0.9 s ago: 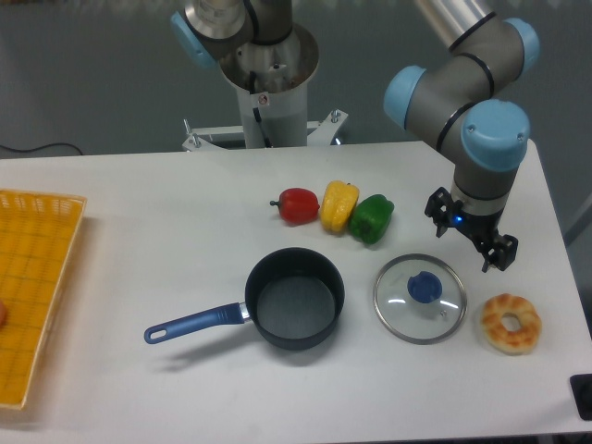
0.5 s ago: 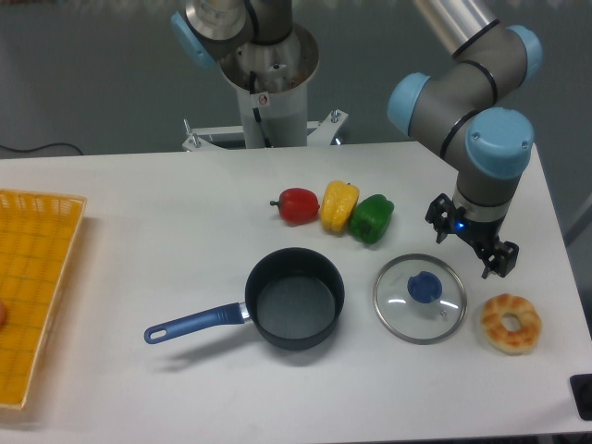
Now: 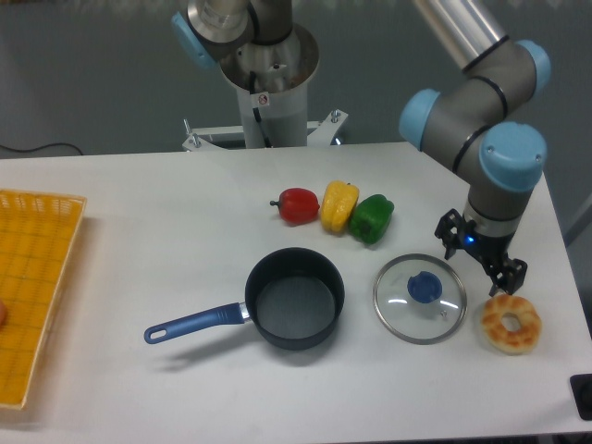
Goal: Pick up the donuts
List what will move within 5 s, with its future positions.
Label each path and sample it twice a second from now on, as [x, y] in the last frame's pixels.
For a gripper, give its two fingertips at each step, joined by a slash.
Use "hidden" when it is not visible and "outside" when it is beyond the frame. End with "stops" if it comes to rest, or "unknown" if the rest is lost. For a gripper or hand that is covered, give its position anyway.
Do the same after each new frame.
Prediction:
gripper: [493, 291]/[452, 257] [501, 301]/[459, 269] [515, 297]/[471, 268] [532, 302]/[484, 277] [548, 316]/[496, 296] [539, 318]/[488, 301] [517, 309]/[471, 286] [505, 305]/[476, 289] [509, 307]/[480, 291] [511, 309]/[481, 293] [498, 305]/[489, 300]

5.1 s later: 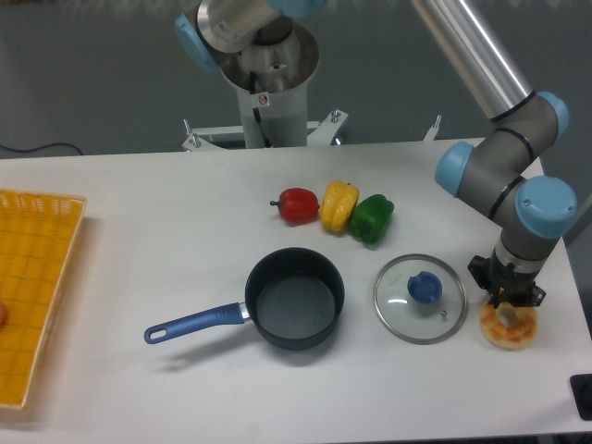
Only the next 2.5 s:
glazed donut: [508, 321] [509, 319] [500, 298] [475, 281] [450, 268] [431, 258]
gripper: [497, 304]/[491, 300] [496, 299]/[496, 299] [487, 279]/[487, 279] [463, 249]/[463, 249] [436, 238]/[436, 238] [413, 235]/[413, 235]

